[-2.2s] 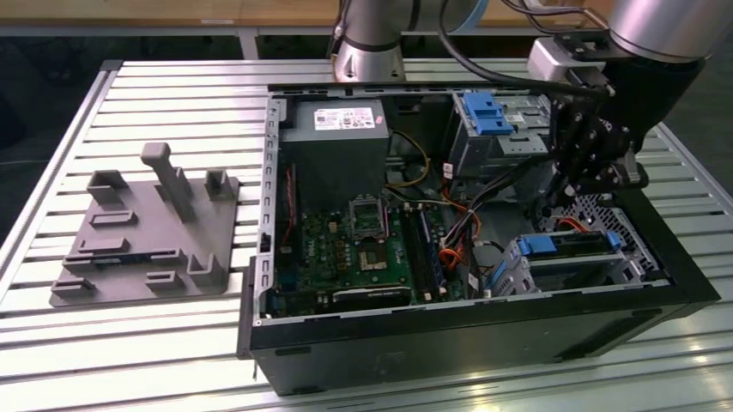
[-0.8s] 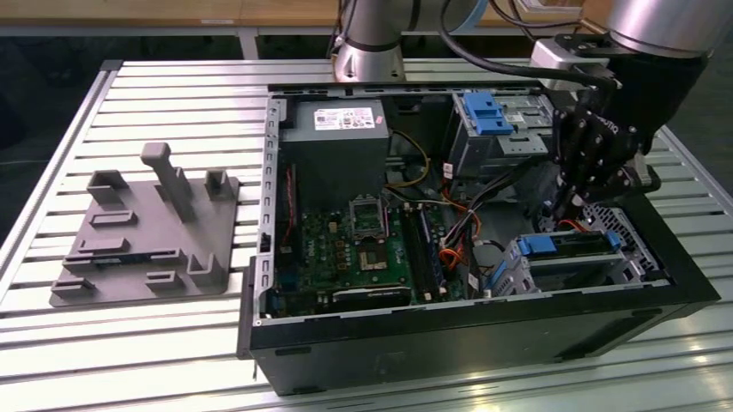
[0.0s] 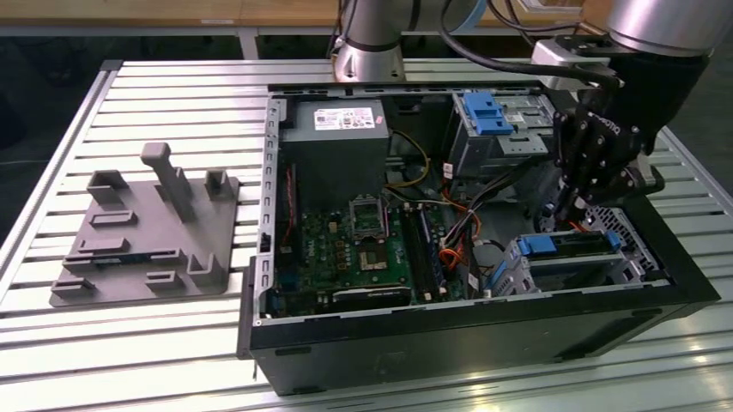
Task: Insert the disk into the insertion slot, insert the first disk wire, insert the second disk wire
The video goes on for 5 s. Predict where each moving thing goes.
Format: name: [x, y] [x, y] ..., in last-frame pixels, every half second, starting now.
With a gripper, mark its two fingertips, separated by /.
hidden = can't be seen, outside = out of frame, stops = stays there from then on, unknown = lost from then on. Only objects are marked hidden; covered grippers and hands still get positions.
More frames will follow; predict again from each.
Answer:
gripper: [563, 213]/[568, 220] [566, 217]/[572, 224] [567, 218]/[577, 229] [562, 216]/[571, 227] [559, 213]/[569, 224] [558, 209]/[568, 220] [557, 204]/[567, 215] [555, 198]/[565, 208] [551, 195]/[561, 204] [551, 198]/[560, 207] [543, 194]/[560, 210]

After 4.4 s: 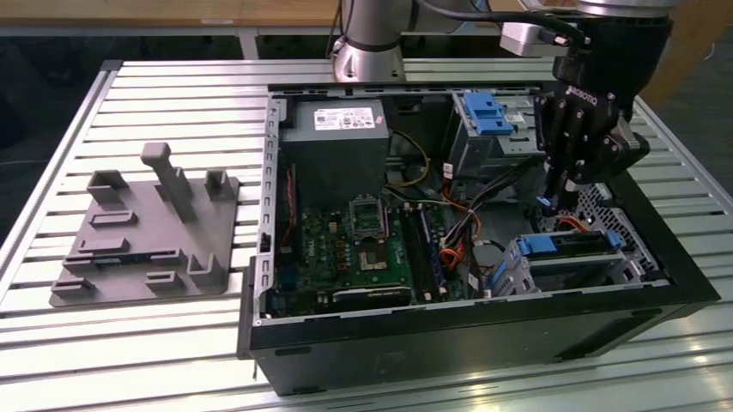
gripper: [551, 198]/[561, 207] [545, 195]/[560, 210] [539, 190]/[562, 212] [543, 188]/[570, 213] [545, 190]/[571, 214] [546, 190]/[571, 214] [545, 190]/[571, 215] [544, 194]/[570, 218] [543, 197]/[569, 221] [543, 197]/[568, 220] [546, 201]/[563, 215]

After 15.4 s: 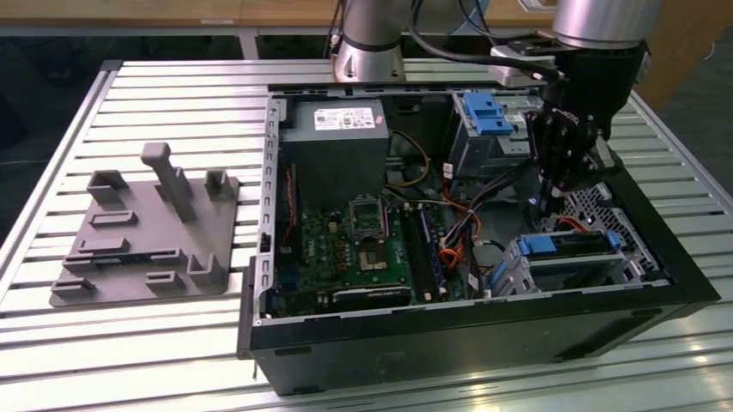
disk wire with blue connector: [538, 205] [538, 204] [539, 203] [542, 203] [545, 203] [547, 203] [549, 203] [551, 203] stops
gripper: [546, 208]/[548, 210] [545, 208]/[547, 210] [546, 205]/[548, 207] [551, 204]/[553, 207] [556, 206]/[559, 208] [558, 205]/[560, 207] [558, 204]/[560, 207] [564, 205]/[566, 207] [565, 206]/[567, 208] stops

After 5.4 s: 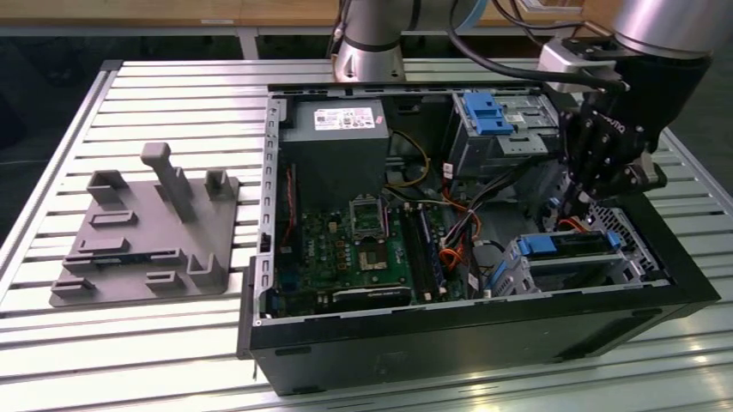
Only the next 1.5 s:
gripper: [569, 210]/[571, 212] [570, 212]/[573, 214] [574, 217]/[576, 220] [578, 222]/[580, 225]

